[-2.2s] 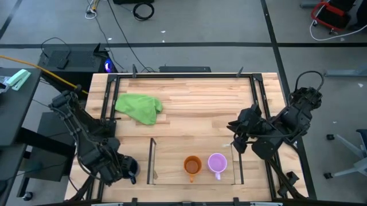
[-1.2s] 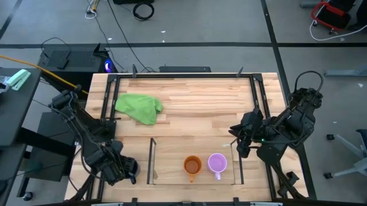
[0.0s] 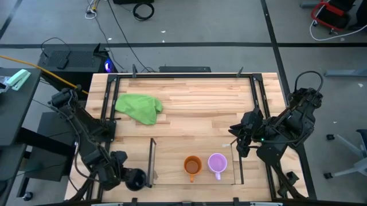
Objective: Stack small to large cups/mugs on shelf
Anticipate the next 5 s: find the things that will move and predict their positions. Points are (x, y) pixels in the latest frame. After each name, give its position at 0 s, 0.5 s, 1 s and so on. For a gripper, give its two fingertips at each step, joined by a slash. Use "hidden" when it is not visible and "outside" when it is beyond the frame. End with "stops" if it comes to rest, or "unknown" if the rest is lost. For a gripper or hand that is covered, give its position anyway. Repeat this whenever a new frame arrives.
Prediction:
dark blue mug: (135, 179) (135, 179) (135, 179) (136, 178) (136, 177) (137, 175) (138, 171) (139, 167) (150, 145) (157, 148) (163, 153)
robot's left gripper: (124, 179)/(128, 179) (125, 176)/(129, 177) (125, 176)/(129, 177) (125, 177)/(129, 179) (126, 176)/(128, 176) (128, 174)/(129, 174) (123, 179)/(124, 179) (131, 158)/(132, 159) (143, 131)/(143, 132) (152, 138)/(152, 139) (160, 143)/(161, 144)
robot's right gripper: (229, 130)/(230, 127) (228, 130)/(230, 128) (228, 132)/(229, 129) (227, 132)/(229, 129) (227, 132)/(229, 129) (227, 131)/(229, 128) (227, 130)/(229, 128) (225, 126)/(227, 124) (225, 125)/(226, 123) stops

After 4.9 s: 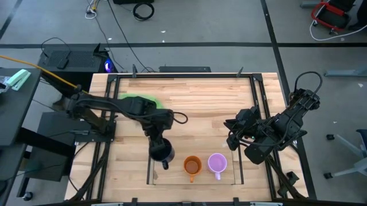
dark blue mug: (162, 152) (167, 158) (167, 161) (167, 163) (166, 166) (166, 166) (166, 167) stops
robot's left gripper: (159, 142)/(159, 143) (166, 147)/(166, 148) (166, 149)/(166, 150) (164, 153)/(165, 154) (165, 155)/(165, 156) (166, 156)/(166, 157) (165, 156)/(166, 157) (168, 152)/(169, 154) (173, 144)/(174, 147) (175, 123)/(175, 126) (169, 122)/(170, 125)
robot's right gripper: (224, 123)/(226, 121) (224, 119)/(225, 117) (223, 117)/(225, 115) (223, 117)/(225, 115) (223, 117)/(225, 115) (223, 117)/(225, 115) (223, 117)/(225, 115) (223, 117)/(225, 115) (223, 117)/(225, 115) (226, 126)/(228, 124) (233, 139)/(234, 137)

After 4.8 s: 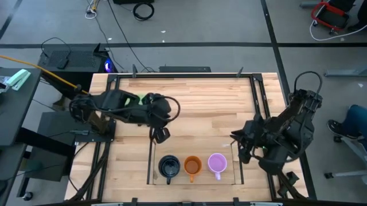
robot's left gripper: (170, 117)/(171, 121) (167, 126)/(168, 130) (174, 135)/(174, 139) (179, 144)/(179, 149) (183, 149)/(183, 154) (162, 132)/(161, 136) (144, 122)/(143, 126) (130, 115)/(128, 118) (129, 114)/(127, 118) (129, 114)/(127, 117) (125, 114)/(122, 118)
robot's right gripper: (230, 135)/(231, 132) (238, 148)/(238, 145) (243, 153)/(243, 149) (255, 156)/(255, 153) (264, 166)/(263, 163) (265, 163)/(264, 160) (267, 135)/(266, 132) (270, 124)/(269, 122) (284, 133)/(282, 131) (345, 165)/(337, 163) outside

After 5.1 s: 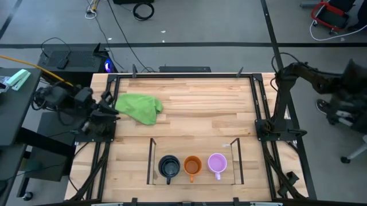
robot's left gripper: (120, 114)/(117, 117) (114, 111)/(111, 115) (116, 111)/(114, 115) (114, 116)/(112, 120) (113, 116)/(111, 121) (110, 113)/(108, 117) (111, 114)/(109, 118) (123, 123)/(121, 127) (131, 127)/(129, 131) (134, 130)/(132, 133) (136, 131)/(135, 134)
robot's right gripper: outside (340, 140)/(334, 139) (283, 137)/(279, 135) (258, 129)/(256, 126) (252, 125)/(250, 122) (266, 112)/(264, 109) (271, 111)/(269, 108) (253, 120)/(251, 118) (249, 122)/(247, 119) (247, 122)/(245, 120) (239, 127)/(237, 125)

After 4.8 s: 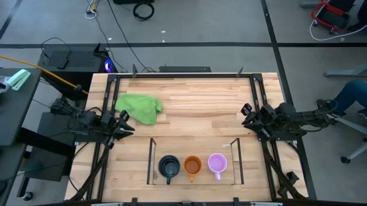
robot's left gripper: (134, 130)/(132, 133) (139, 127)/(139, 131) (140, 122)/(140, 125) stops
robot's right gripper: (243, 125)/(241, 122) (235, 130)/(233, 128) (231, 127)/(230, 125) stops

